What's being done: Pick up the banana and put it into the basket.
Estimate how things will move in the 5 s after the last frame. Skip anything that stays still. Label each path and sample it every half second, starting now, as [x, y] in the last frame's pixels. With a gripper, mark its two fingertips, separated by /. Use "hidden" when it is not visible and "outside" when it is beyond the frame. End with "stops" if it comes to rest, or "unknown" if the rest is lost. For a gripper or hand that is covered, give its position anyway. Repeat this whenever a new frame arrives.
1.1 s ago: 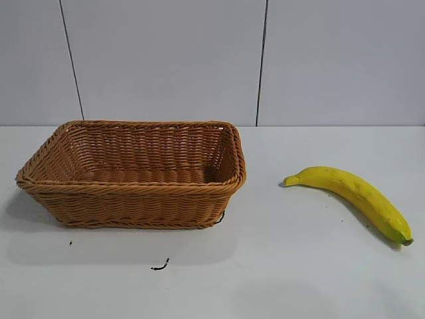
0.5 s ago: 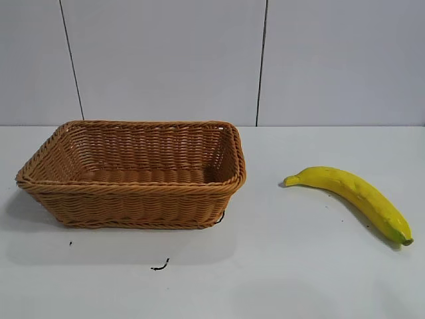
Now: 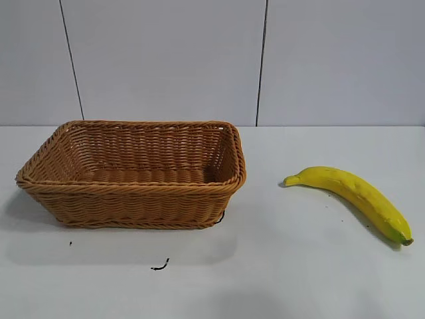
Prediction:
yellow banana: [356, 196] [356, 196] [356, 196] [356, 196] [357, 195] [358, 194] [359, 183] [346, 116] [262, 52] [159, 64] [130, 131]
black robot gripper: outside outside [362, 149]/[418, 140] [343, 187]/[394, 178] [347, 193]/[387, 184] [352, 197]/[381, 190] [355, 190]/[377, 182] [344, 123]/[367, 115] [261, 61]/[280, 50] [161, 76]/[174, 65] [126, 143]/[141, 134]

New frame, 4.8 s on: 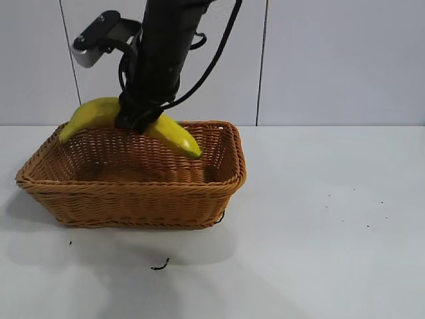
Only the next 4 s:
yellow banana: [130, 122] [131, 149] [147, 167] stops
black robot gripper: [127, 133]/[141, 125] [124, 162]/[141, 151] [125, 168]/[151, 136] [186, 104]/[236, 81] [288, 99]/[345, 92] [337, 128]/[385, 123] [386, 157]/[424, 153] outside outside

